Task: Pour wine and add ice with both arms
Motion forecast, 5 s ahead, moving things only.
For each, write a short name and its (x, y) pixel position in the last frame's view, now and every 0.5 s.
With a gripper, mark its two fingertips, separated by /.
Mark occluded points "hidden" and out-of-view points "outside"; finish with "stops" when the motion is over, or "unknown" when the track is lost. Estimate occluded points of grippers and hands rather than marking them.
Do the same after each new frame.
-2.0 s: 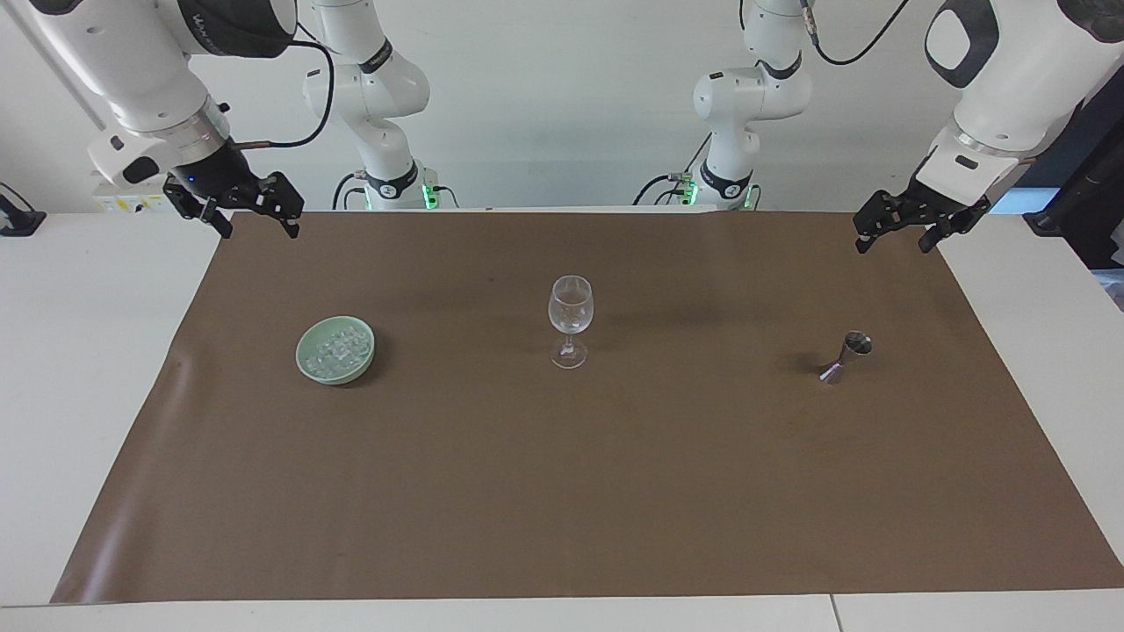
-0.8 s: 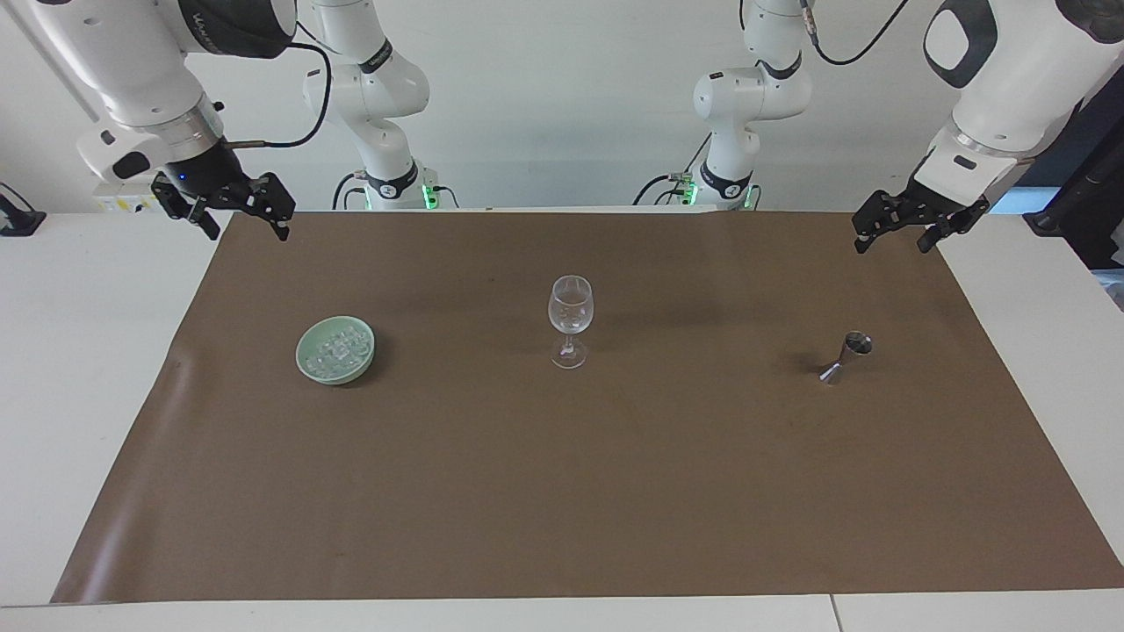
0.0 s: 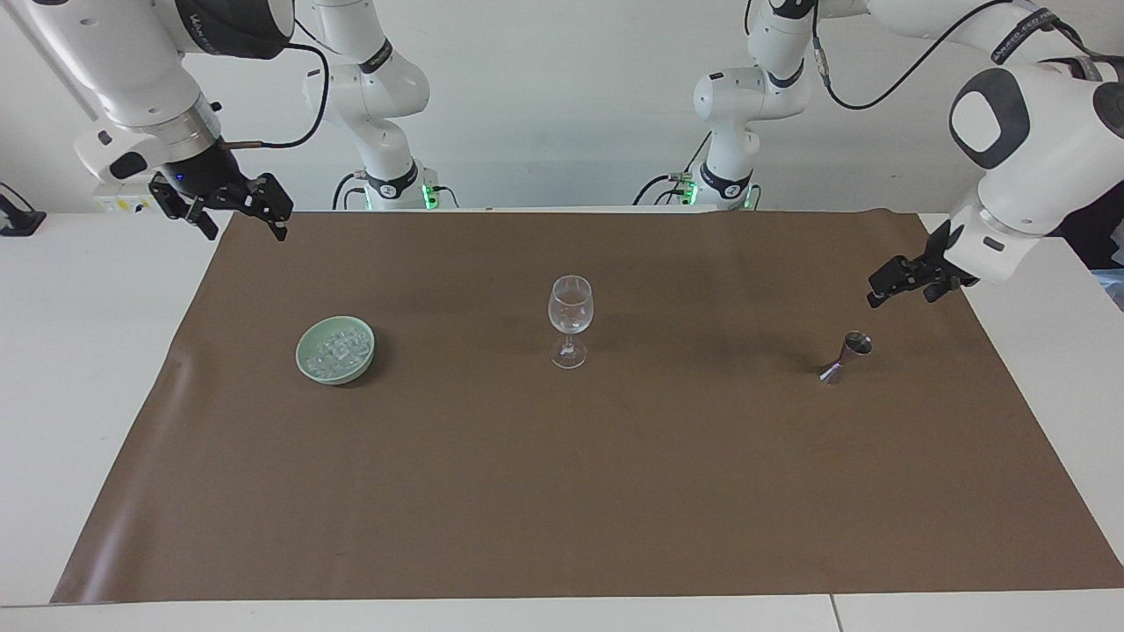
robot's left gripper: (875, 301)/(927, 296) (882, 342)/(908, 312) (929, 384)/(925, 339) (938, 383)/(920, 336) (913, 370)/(893, 323) (891, 377)/(862, 336) (861, 370)/(829, 334) (857, 370)/(821, 337) (856, 378)/(818, 346) (856, 379)/(820, 349) (842, 371)/(832, 363)

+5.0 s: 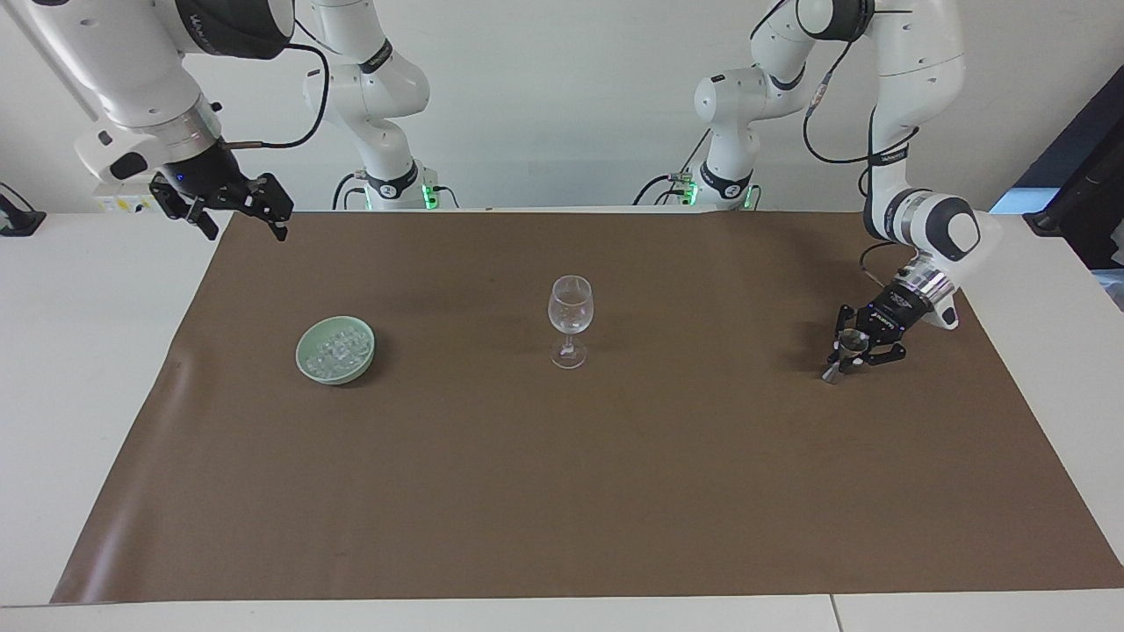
metal jigger: (843, 356) (846, 350) (825, 324) (773, 300) (700, 292) (646, 287) (620, 290) (616, 294) (616, 295) (615, 290) (614, 286)
robot's left gripper: (842, 371)/(833, 363) (845, 363)/(836, 355) (821, 339)/(812, 330) (765, 315)/(758, 305) (695, 309)/(689, 299) (642, 303)/(639, 293) (617, 304)/(616, 295) (617, 312)/(616, 303) (618, 313)/(619, 304) (618, 302)/(620, 294) (615, 299)/(619, 292)

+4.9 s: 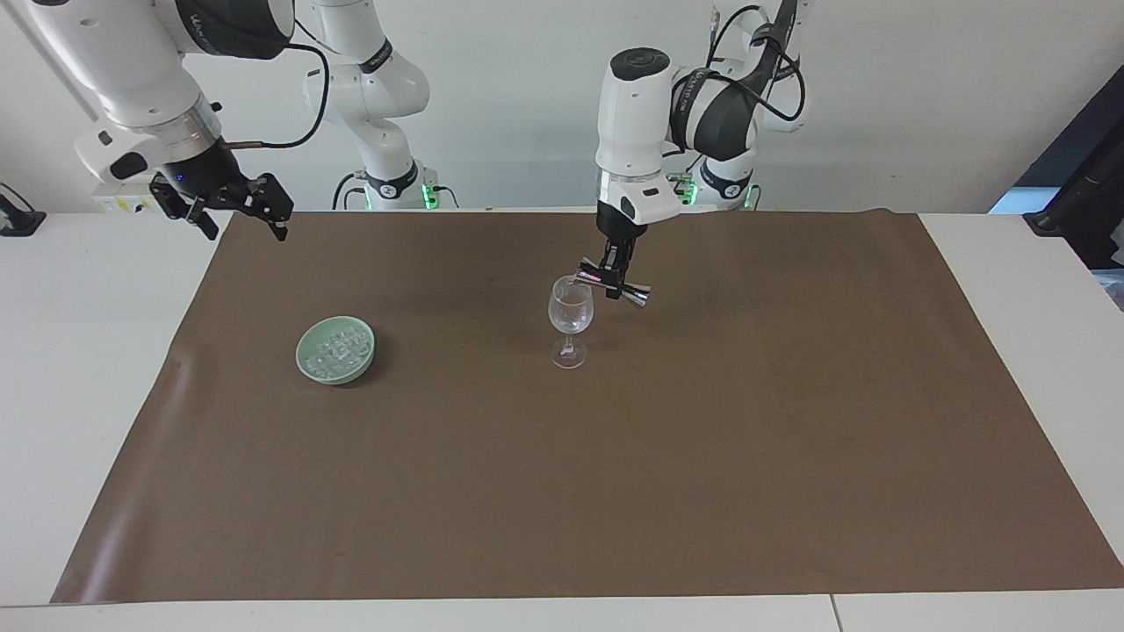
metal jigger: (613, 284) (618, 291) (608, 290) (609, 291) (619, 294) (669, 315) (770, 341) (861, 371) (858, 371) (830, 362) (827, 362)
robot's left gripper: (613, 297)/(616, 290) (619, 304)/(623, 297) (608, 303)/(613, 297) (606, 302)/(611, 296) (616, 307)/(618, 299) (667, 329)/(665, 320) (771, 359)/(765, 349) (864, 393)/(853, 384) (855, 386)/(844, 379) (831, 379)/(820, 373) (828, 379)/(817, 373)
robot's right gripper: (216, 235)/(280, 236) (216, 235)/(280, 236) (216, 235)/(281, 236) (220, 236)/(284, 236) (230, 262)/(293, 260) (267, 311)/(322, 304) (303, 342)/(342, 335) (316, 351)/(352, 344) stops

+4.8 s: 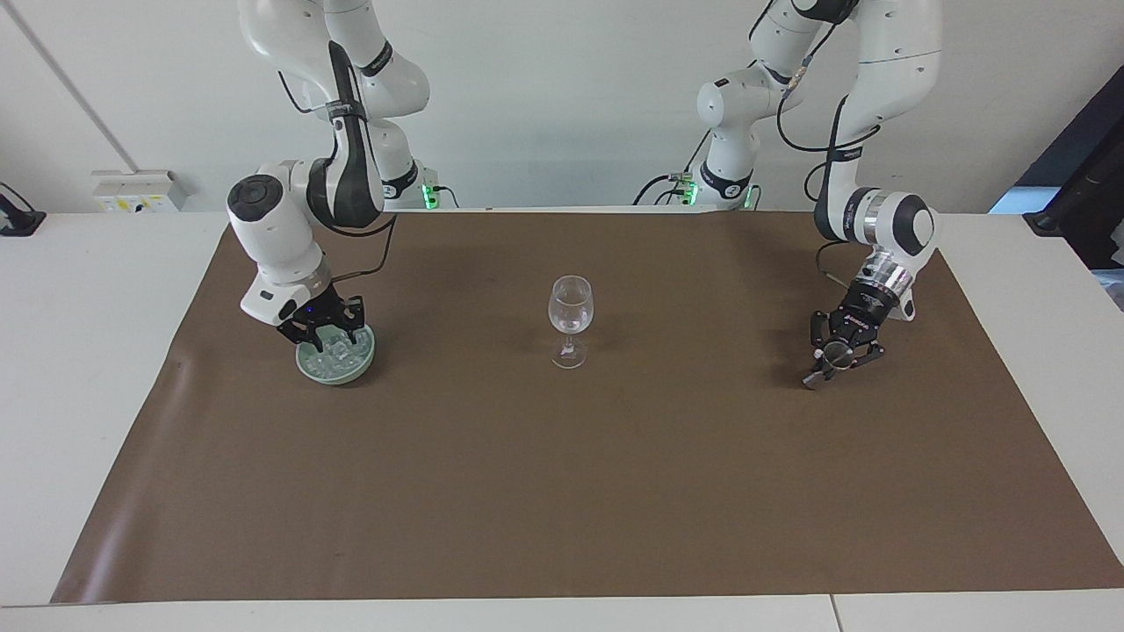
clear ice cube: (337, 349) (337, 349) (337, 349) (337, 349) (335, 348) (346, 328) (439, 281) (548, 268) (565, 277) (569, 285) (569, 296)
robot's left gripper: (829, 380)/(818, 373) (834, 380)/(811, 366) (852, 380)/(806, 353) (862, 376)/(815, 351) (899, 362)/(853, 335) (942, 354)/(903, 321) (951, 350)/(928, 313) (929, 331)/(924, 293) (877, 309)/(890, 274) (860, 303)/(880, 270) (856, 281)/(894, 258)
robot's right gripper: (322, 349)/(353, 342) (320, 349)/(349, 342) (322, 350)/(349, 343) (326, 352)/(348, 347) (330, 351)/(345, 348) (315, 335)/(332, 331) (429, 281)/(448, 279) (543, 266)/(561, 265) (560, 281)/(578, 280) (564, 289)/(581, 288) (564, 290)/(580, 289)

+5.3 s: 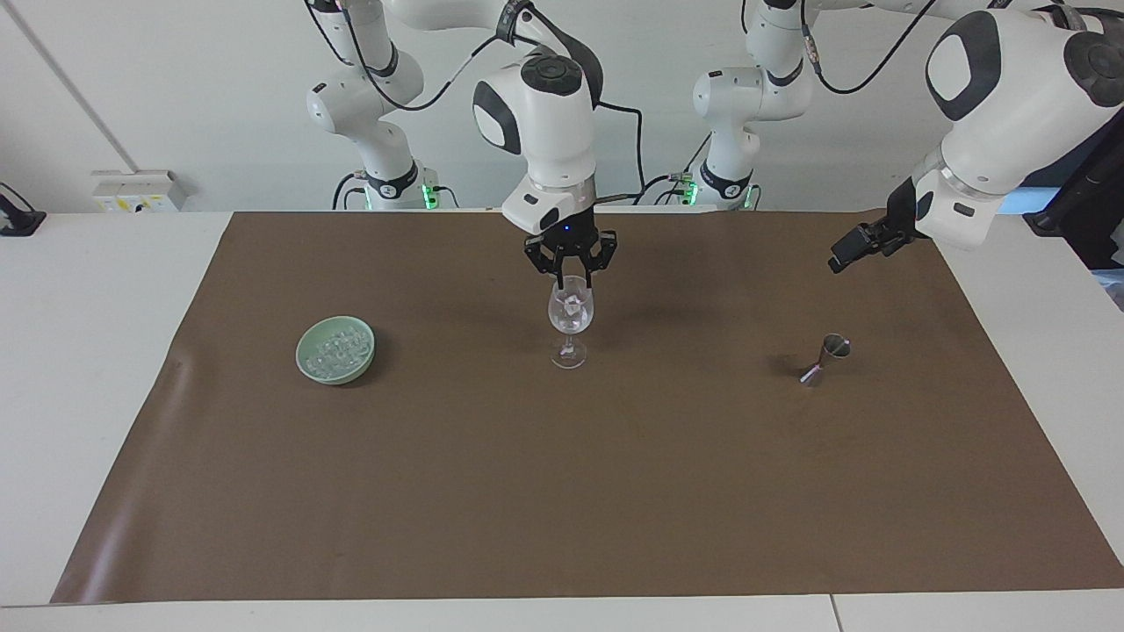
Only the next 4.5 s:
robot's left gripper: (838, 267)/(885, 251) (840, 266)/(896, 259) (839, 258)/(897, 258) (846, 233)/(907, 236) (840, 209)/(901, 211) (838, 205)/(898, 208) (853, 210)/(912, 210) stops
robot's right gripper: (563, 287)/(587, 285) (555, 277)/(582, 276) (440, 303)/(497, 308) (320, 301)/(382, 310) (267, 271)/(328, 281) (233, 232)/(295, 239) (224, 222)/(286, 229) (228, 230)/(289, 235) (210, 218)/(273, 221) (210, 217)/(273, 220)

